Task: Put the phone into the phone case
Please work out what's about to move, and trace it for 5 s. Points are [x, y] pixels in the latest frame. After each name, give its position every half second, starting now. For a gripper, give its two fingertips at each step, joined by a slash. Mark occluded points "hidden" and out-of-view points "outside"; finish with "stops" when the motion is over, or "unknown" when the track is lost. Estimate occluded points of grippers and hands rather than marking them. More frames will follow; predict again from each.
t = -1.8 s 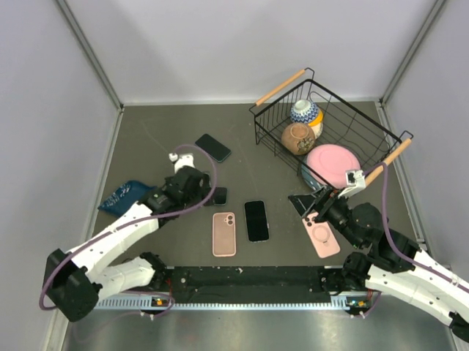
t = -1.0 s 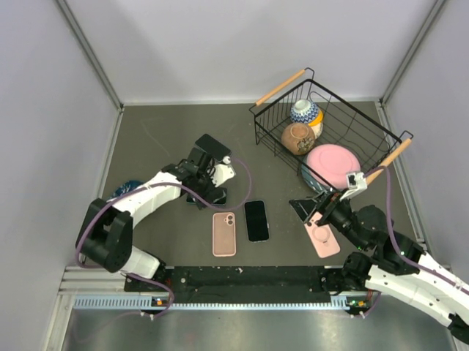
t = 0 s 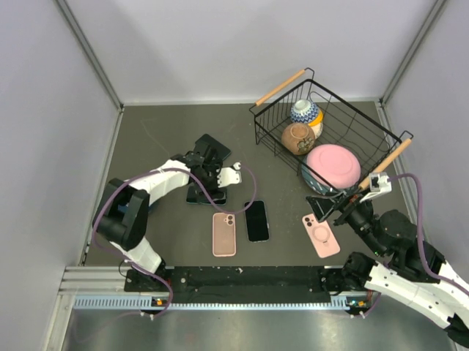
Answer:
black phone with light blue edge: [207, 195] [207, 195] [207, 195] [207, 195] [207, 192] [208, 187] [210, 180] [216, 182] [221, 196] [223, 198] [224, 200]
robot's left gripper: [207, 178]/[209, 200] [208, 181]/[209, 202] [210, 182]/[210, 203] [211, 184]/[211, 205] [212, 187]/[211, 207] [213, 186]/[213, 202] [210, 165]/[217, 182] [210, 164]/[224, 174] [218, 188]/[231, 193] [220, 191]/[232, 195] [220, 192]/[233, 195]
robot's right gripper: [307, 195]/[326, 192] [311, 194]/[330, 192] [313, 194]/[332, 192] [315, 193]/[335, 192] [317, 192]/[337, 191] [319, 191]/[338, 190] [306, 192]/[325, 194] [275, 188]/[287, 190] [244, 178]/[251, 179] [232, 181]/[238, 182] [234, 183]/[234, 183]

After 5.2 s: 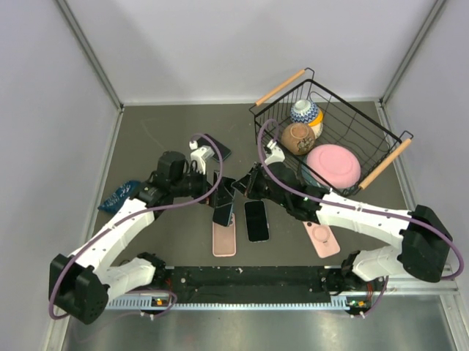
black phone with light blue edge: [224, 202] [225, 213] [226, 226] [226, 231] [226, 230] [229, 230] stops
robot's left gripper: [219, 193]/[234, 199] [201, 197]/[220, 200] [199, 219]/[199, 219] [204, 230]/[204, 230] [210, 238]/[210, 238] [211, 242]/[211, 242] [211, 243]/[211, 243] [214, 244]/[214, 244] [217, 244]/[217, 244] [208, 239]/[214, 236] [205, 232]/[213, 228]
robot's right gripper: [235, 185]/[235, 185] [243, 196]/[243, 196] [234, 214]/[234, 214] [230, 214]/[230, 214] [231, 210]/[231, 210] [236, 213]/[236, 213] [238, 216]/[238, 216] [233, 216]/[233, 216] [231, 214]/[231, 214] [229, 210]/[236, 211] [230, 217]/[241, 217]

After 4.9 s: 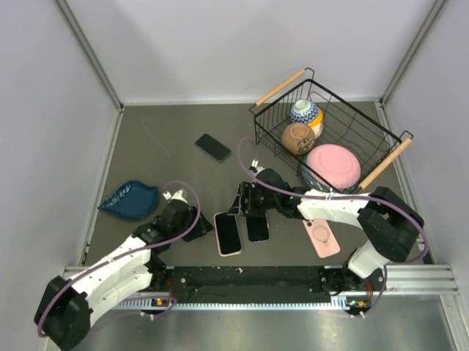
robot's left gripper: [204, 232]/[213, 228] [208, 229]/[216, 226] [211, 228]/[218, 225] [214, 231]/[218, 229] [215, 232]/[217, 231] [215, 236]/[216, 235] [218, 237]/[218, 237] [215, 237]/[216, 237] [213, 232]/[218, 230] [216, 235]/[218, 234] [217, 237]/[219, 237]
robot's right gripper: [229, 213]/[241, 214] [227, 227]/[239, 226] [224, 232]/[237, 232] [226, 227]/[236, 230] [227, 227]/[235, 230] [227, 225]/[234, 229] [225, 224]/[232, 226] [231, 222]/[241, 224] [231, 230]/[243, 230] [226, 233]/[238, 233] [227, 230]/[235, 231]

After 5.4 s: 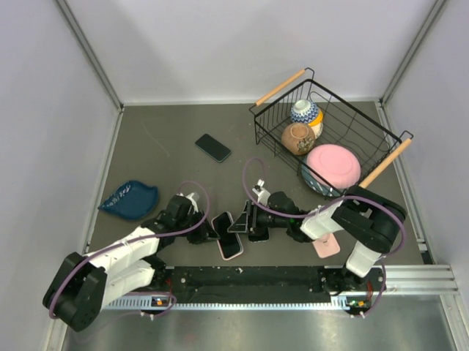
black phone with light blue edge: [227, 236] [227, 236] [227, 236] [226, 236] [224, 235] [226, 235] [230, 224] [231, 216] stops
plain pink phone case: [227, 236] [227, 236] [227, 236] [226, 236] [225, 235] [226, 235] [230, 224] [231, 216] stops
robot's left gripper: [217, 238]/[219, 237] [217, 239]/[219, 238] [217, 240]/[220, 239] [214, 242]/[220, 240] [213, 242]/[219, 240] [214, 242]/[219, 239] [209, 231]/[220, 228] [216, 216]/[225, 216] [227, 216]/[227, 216] [229, 218]/[229, 218] [229, 214]/[229, 214]
robot's right gripper: [228, 230]/[233, 231] [231, 231]/[231, 231] [229, 231]/[233, 231] [226, 230]/[230, 231] [227, 231]/[227, 231] [225, 232]/[228, 232] [231, 228]/[231, 228] [237, 215]/[237, 215] [234, 217]/[234, 217] [240, 237]/[241, 234] [241, 232]/[241, 232]

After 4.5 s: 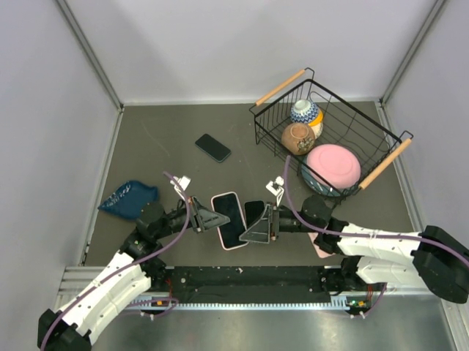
black phone with light blue edge: [230, 221] [231, 218] [232, 227] [233, 236] [232, 237] [231, 230] [228, 221] stops
plain pink phone case: [230, 221] [231, 218] [232, 227] [233, 236] [232, 237] [231, 230] [228, 221] stops
robot's left gripper: [229, 218]/[229, 218] [229, 214]/[229, 214] [233, 227]/[233, 227] [232, 234]/[232, 235] [233, 234]/[233, 234] [233, 229]/[233, 229] [226, 220]/[227, 220] [230, 213]/[231, 212] [221, 218]/[230, 215] [197, 187]/[219, 180] [193, 145]/[209, 136]
robot's right gripper: [240, 236]/[241, 233] [241, 233]/[241, 233] [249, 224]/[258, 216] [245, 226]/[252, 217] [243, 214]/[243, 213] [245, 209]/[245, 209] [256, 206]/[269, 200] [269, 209]/[284, 202] [272, 210]/[287, 203] [273, 211]/[289, 204] [275, 209]/[291, 204]

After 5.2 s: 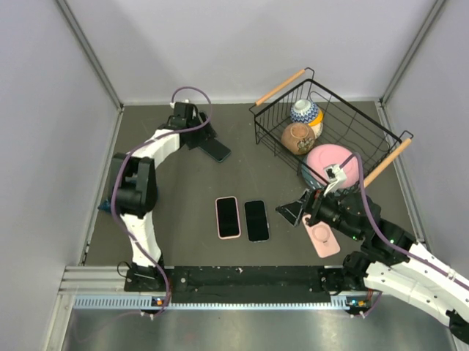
black phone with dark teal edge: [213, 148] [213, 148] [208, 150] [200, 153] [199, 153] [199, 153] [197, 168] [196, 186] [196, 190] [196, 197] [195, 197]
robot's left gripper: [202, 143]/[216, 135] [217, 137]/[229, 129] [219, 142]/[232, 136] [208, 154]/[223, 148] [190, 151]/[212, 147] [190, 161]/[210, 157] [190, 165]/[207, 161] [189, 197]/[205, 191] [191, 201]/[207, 195] [190, 206]/[205, 200] [188, 206]/[204, 201]
robot's right gripper: [276, 207]/[292, 202] [274, 204]/[292, 201] [274, 204]/[292, 201] [273, 205]/[291, 202] [275, 206]/[292, 202] [275, 206]/[292, 202] [279, 208]/[298, 202] [287, 196]/[310, 187] [292, 214]/[300, 211] [300, 218]/[304, 216] [304, 220]/[308, 219]

